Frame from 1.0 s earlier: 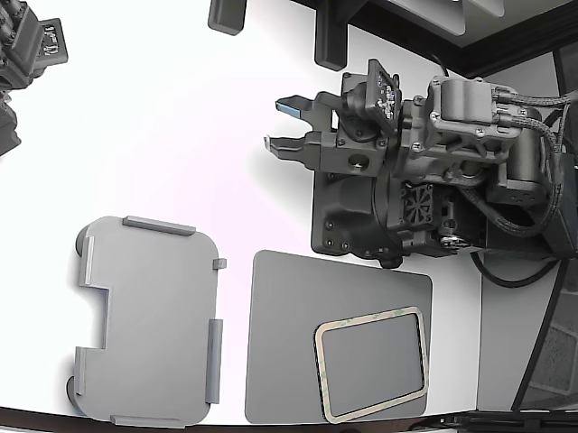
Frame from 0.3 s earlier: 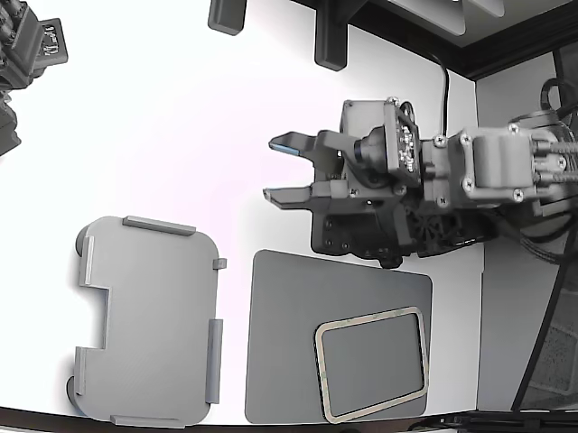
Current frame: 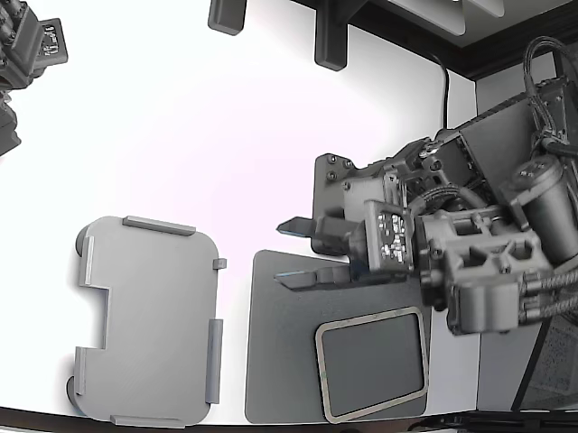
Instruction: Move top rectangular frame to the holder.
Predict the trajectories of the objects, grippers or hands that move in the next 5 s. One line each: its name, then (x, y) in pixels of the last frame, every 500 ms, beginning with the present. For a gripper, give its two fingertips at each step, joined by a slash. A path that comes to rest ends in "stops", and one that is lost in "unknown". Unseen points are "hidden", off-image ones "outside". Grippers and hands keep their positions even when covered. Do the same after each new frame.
rectangular frame with beige tape: (373, 363) (373, 363) (373, 363) (373, 363) (373, 363) (373, 363) (374, 364) (357, 377) (313, 406) (266, 400) (218, 371)
robot gripper: (276, 229)/(275, 277) (333, 307)/(333, 348) (355, 320)/(358, 355) (348, 317)/(352, 350) (341, 314)/(346, 344) (340, 314)/(344, 333) (341, 317)/(344, 325) (333, 325)/(334, 332) (313, 340)/(310, 349) (285, 335)/(281, 345) (252, 316)/(248, 325)

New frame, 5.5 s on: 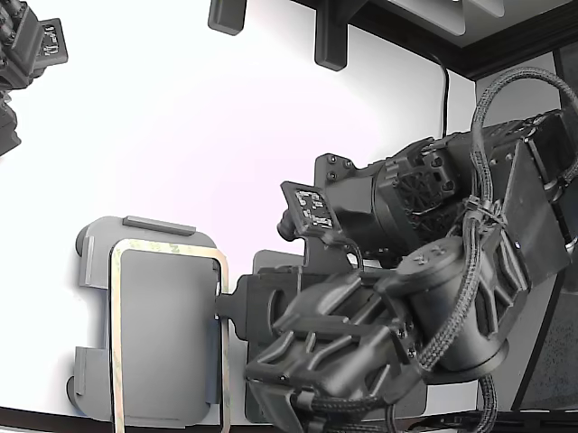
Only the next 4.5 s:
rectangular frame with beige tape: (170, 342) (163, 332) (157, 322) (156, 321) (157, 323) (156, 321) (150, 323) stops
robot gripper: (219, 298)/(215, 306) (213, 291)/(209, 298) (207, 285)/(203, 290) (206, 284)/(202, 290) (205, 286)/(201, 291) (204, 283)/(201, 290) (208, 263)/(197, 272) (236, 184)/(220, 201) (271, 110)/(259, 145) (275, 115)/(266, 156)

